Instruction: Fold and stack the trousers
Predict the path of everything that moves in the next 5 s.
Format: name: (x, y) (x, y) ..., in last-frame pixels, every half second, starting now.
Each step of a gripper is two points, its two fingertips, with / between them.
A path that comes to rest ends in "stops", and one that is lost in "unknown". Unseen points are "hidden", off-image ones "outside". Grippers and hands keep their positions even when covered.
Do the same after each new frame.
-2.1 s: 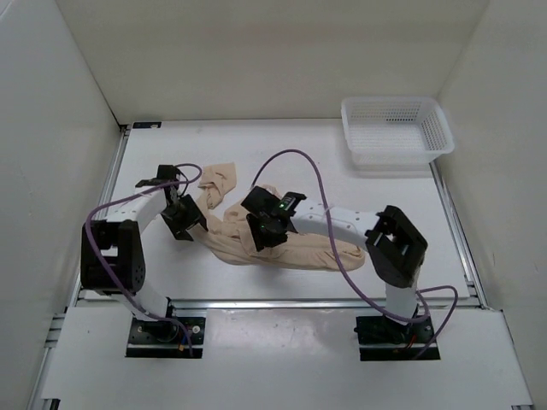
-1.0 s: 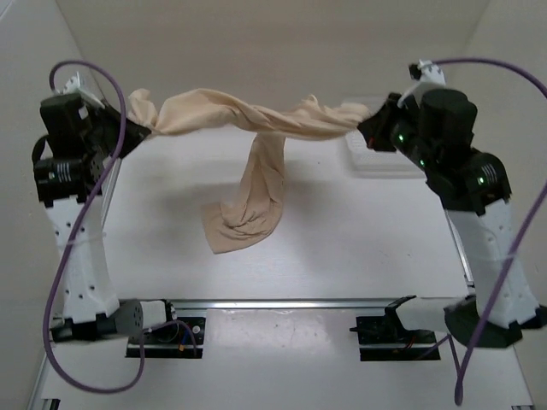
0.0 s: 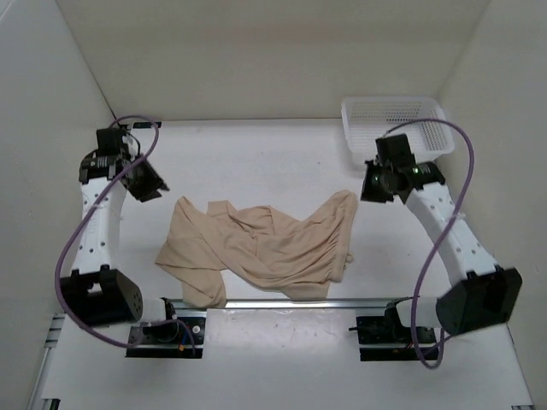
beige trousers: (258, 249) (258, 249) (258, 249) (258, 245) (246, 225) (241, 225) (242, 225) (240, 220) (269, 204) (248, 203) (262, 203)
robot's left gripper: (162, 193)/(168, 189) (179, 258)/(198, 237) (182, 253)/(197, 236) (186, 222)/(186, 222) (166, 172)/(166, 172) (168, 182)/(168, 182) (168, 183)/(168, 183) (152, 160)/(152, 160) (105, 147)/(105, 147) (142, 115)/(142, 115) (171, 134)/(196, 122)
robot's right gripper: (362, 198)/(362, 198) (331, 271)/(351, 285) (327, 266)/(335, 273) (333, 244)/(333, 244) (313, 263)/(326, 267) (276, 270)/(294, 264) (293, 261)/(293, 261) (341, 212)/(341, 212) (417, 186)/(417, 186) (399, 192)/(399, 192) (392, 192)/(392, 192)

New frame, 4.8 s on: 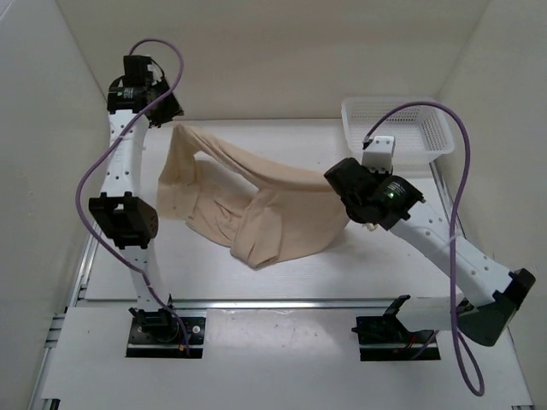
beige trousers: (254, 202) (273, 205) (273, 205) (273, 205) (273, 205) (273, 205) (273, 201) (273, 188) (273, 176) (258, 176) (256, 206)
robot's left gripper: (170, 118)/(182, 111) (173, 189)/(195, 178) (186, 233)/(208, 218) (206, 223)/(206, 223) (202, 203)/(202, 203) (188, 220)/(211, 206) (193, 238)/(215, 224) (208, 228)/(208, 228) (191, 171)/(191, 171) (102, 142)/(102, 142) (120, 162)/(134, 144)
robot's right gripper: (381, 187)/(381, 187) (378, 197)/(407, 206) (357, 233)/(378, 246) (353, 234)/(366, 244) (355, 229)/(355, 229) (359, 225)/(366, 229) (350, 243)/(357, 248) (345, 236)/(345, 236) (369, 181)/(369, 181) (409, 169)/(409, 169) (405, 185)/(405, 185)

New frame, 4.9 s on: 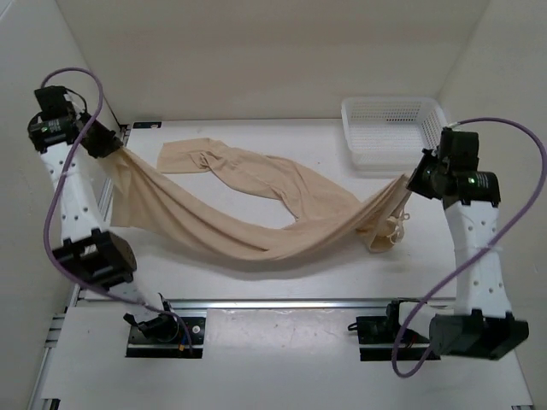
beige trousers: (255, 204) (261, 215) (261, 215) (261, 215) (261, 215) (261, 214) (277, 195) (282, 184) (273, 196) (281, 196) (265, 202)
robot's left gripper: (118, 145)/(120, 142) (150, 212)/(155, 205) (167, 248)/(181, 230) (185, 249)/(194, 240) (182, 266)/(199, 250) (185, 269)/(195, 260) (182, 188)/(182, 188) (147, 159)/(147, 159) (115, 174)/(115, 174) (134, 157)/(134, 157) (117, 164)/(118, 163)
robot's right gripper: (410, 185)/(410, 185) (400, 216)/(400, 216) (393, 220)/(393, 220) (390, 218)/(390, 218) (389, 217)/(389, 217) (388, 216)/(388, 216) (393, 184)/(393, 184) (410, 164)/(410, 164) (431, 205)/(431, 205) (416, 182)/(416, 182) (417, 175)/(417, 175)

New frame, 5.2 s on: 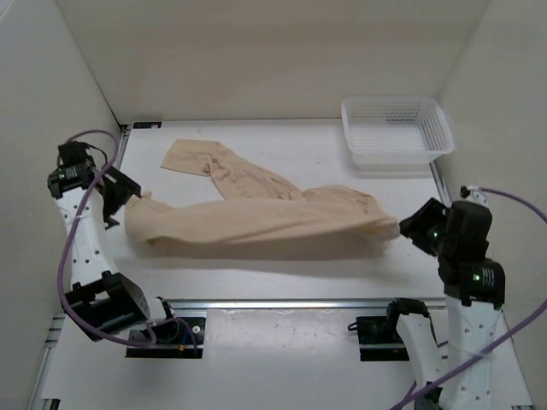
beige trousers: (256, 205) (257, 219) (257, 219) (257, 219) (257, 219) (258, 219) (262, 225) (264, 229) (261, 226) stops
robot's left gripper: (118, 220)/(137, 196) (144, 174)/(166, 158) (189, 181)/(211, 171) (193, 187)/(213, 177) (209, 180)/(209, 180) (199, 177)/(219, 165) (219, 179)/(219, 179) (188, 206)/(212, 197) (191, 163)/(198, 159) (192, 174)/(197, 172) (183, 162)/(193, 154)
robot's right gripper: (402, 220)/(417, 231) (389, 212)/(390, 213) (368, 204)/(389, 218) (379, 216)/(391, 223) (385, 214)/(385, 214) (387, 209)/(387, 209) (388, 209)/(388, 209) (400, 201)/(400, 201) (399, 205)/(399, 205) (397, 209)/(397, 209) (397, 209)/(397, 209)

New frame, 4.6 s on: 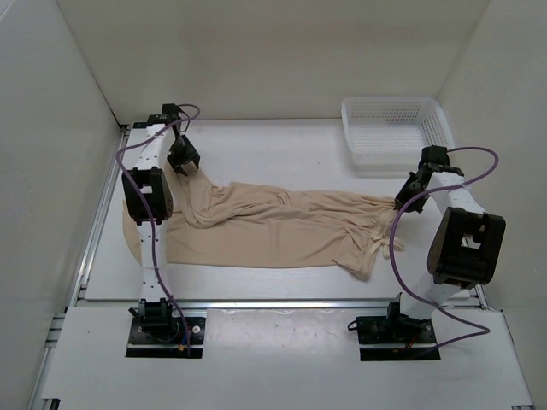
beige trousers: (261, 225) (260, 225) (260, 225) (260, 225) (260, 224) (257, 221) (257, 221) (261, 216) (265, 213) stops
robot's left gripper: (186, 174)/(197, 168) (186, 159)/(191, 156) (175, 169)/(183, 163) (181, 169)/(183, 167) (169, 157)/(169, 157) (93, 144)/(93, 144) (92, 157)/(92, 157) (125, 122)/(125, 122) (127, 158)/(145, 140) (142, 203)/(149, 196) (155, 248)/(168, 233)
robot's right gripper: (397, 209)/(397, 209) (397, 209)/(397, 209) (395, 212)/(395, 212) (395, 212)/(395, 212) (397, 208)/(397, 208) (417, 189)/(417, 189) (432, 182)/(432, 182) (428, 169)/(428, 169) (414, 167)/(438, 183) (403, 220)/(406, 222) (382, 235)/(397, 253)

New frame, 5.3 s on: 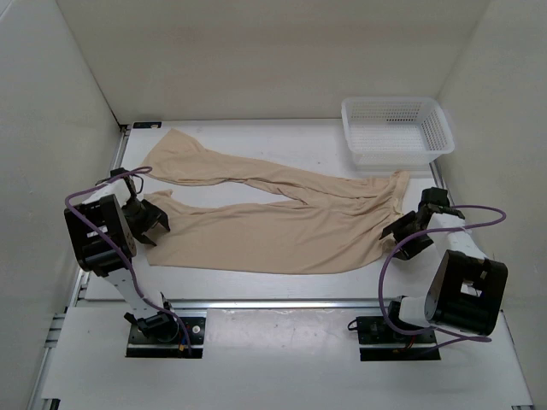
beige trousers: (265, 213) (270, 210) (270, 196) (271, 197) (272, 198) (274, 200) (274, 200) (274, 199) (262, 190) (264, 206) (264, 206)
robot's left gripper: (155, 244)/(168, 230) (157, 222)/(157, 222) (127, 207)/(146, 188) (128, 226)/(141, 212) (148, 215)/(149, 215) (108, 175)/(108, 175) (157, 216)/(175, 200) (159, 207)/(159, 207) (111, 172)/(130, 157) (128, 212)/(137, 204) (154, 231)/(164, 222)
robot's right gripper: (382, 239)/(392, 254) (392, 238)/(392, 238) (402, 231)/(402, 231) (405, 234)/(405, 234) (407, 235)/(407, 235) (417, 236)/(417, 236) stops

